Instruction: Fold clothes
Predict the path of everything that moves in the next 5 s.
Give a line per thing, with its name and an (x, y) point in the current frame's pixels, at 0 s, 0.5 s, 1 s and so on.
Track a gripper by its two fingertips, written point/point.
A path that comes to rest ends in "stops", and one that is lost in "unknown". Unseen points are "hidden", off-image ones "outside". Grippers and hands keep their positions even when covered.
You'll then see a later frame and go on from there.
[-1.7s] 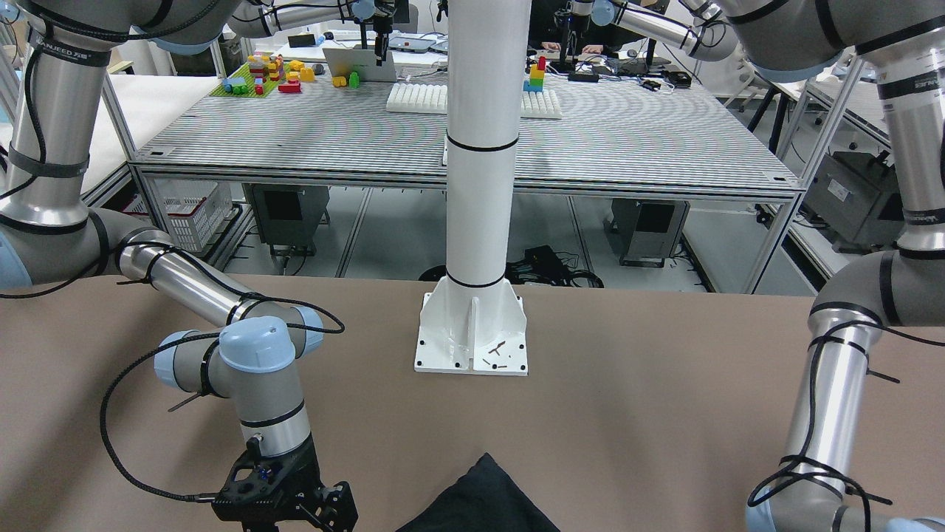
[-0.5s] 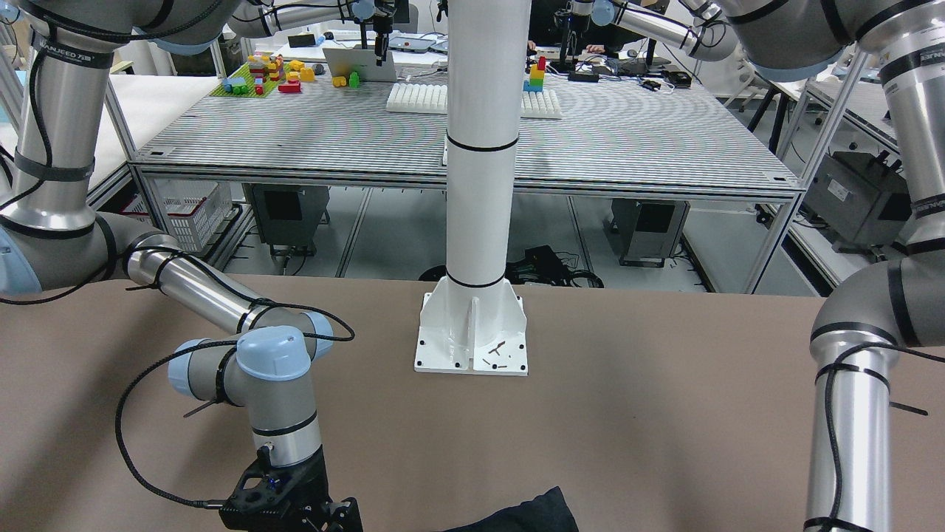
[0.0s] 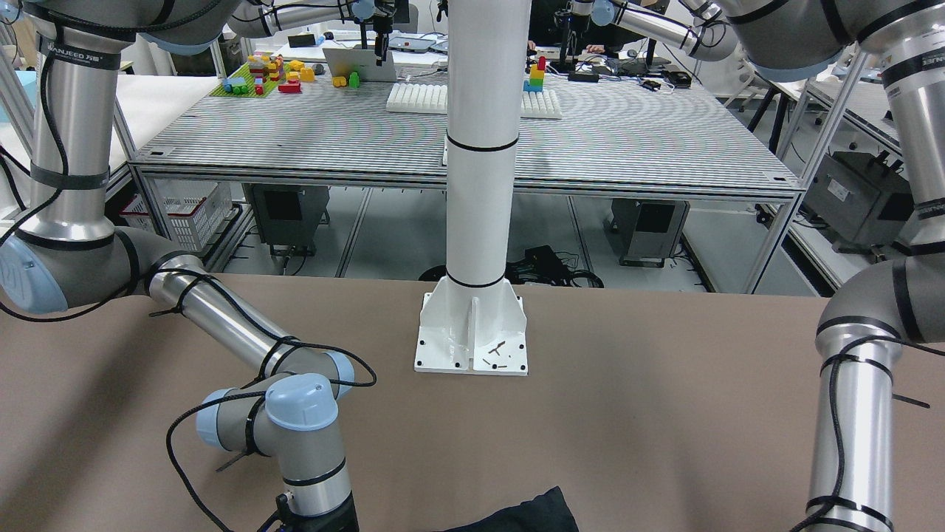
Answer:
black cloth garment: (532, 519) (532, 519) (532, 519) (532, 519) (509, 509) (484, 499) (466, 492) (451, 487) stops
left gripper: outside outside outside outside outside (396, 499)/(404, 492) (378, 481)/(387, 474) (361, 471)/(371, 465) (353, 476)/(365, 468) outside outside

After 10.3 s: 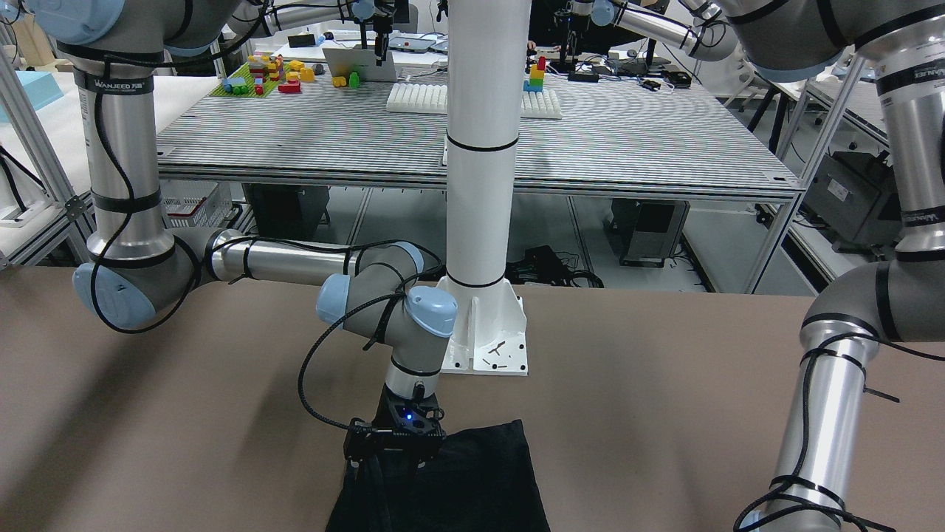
black cloth garment: (444, 485) (444, 485) (444, 485) (444, 485) (444, 485) (444, 485) (444, 485) (444, 485) (440, 483) (433, 482) (426, 480)
left gripper: (351, 477)/(411, 483) (356, 463)/(395, 469) (360, 450)/(380, 454) (360, 446)/(376, 451) (359, 445)/(374, 449) (358, 444)/(370, 447) (358, 444)/(367, 446) (360, 445)/(366, 446) (351, 439)/(366, 442) (337, 431)/(365, 435) (322, 422)/(365, 429)

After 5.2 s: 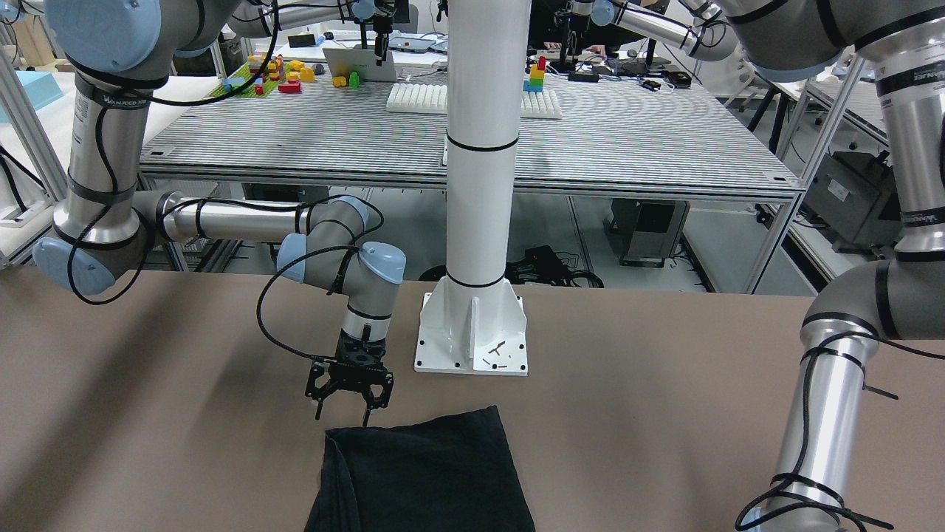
black cloth garment: (422, 479) (422, 479) (422, 479) (422, 479) (422, 479) (422, 479) (422, 479) (422, 479) (420, 479) (405, 484) (391, 488)
left gripper: (316, 418)/(365, 426) (314, 441)/(365, 447) (312, 463)/(365, 468) (308, 484)/(362, 489) (291, 501)/(348, 505) (281, 514)/(338, 518) (288, 520)/(346, 523) (295, 526)/(353, 527) (301, 531)/(359, 531) outside outside

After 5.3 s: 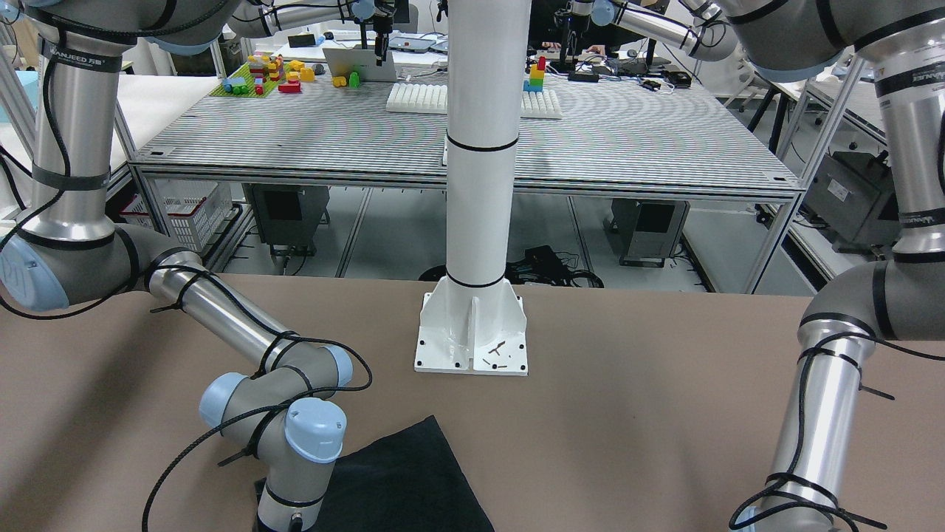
black cloth garment: (381, 491) (379, 491) (377, 491) (375, 491) (375, 491) (375, 491) (375, 491) (365, 494) (352, 498) stops

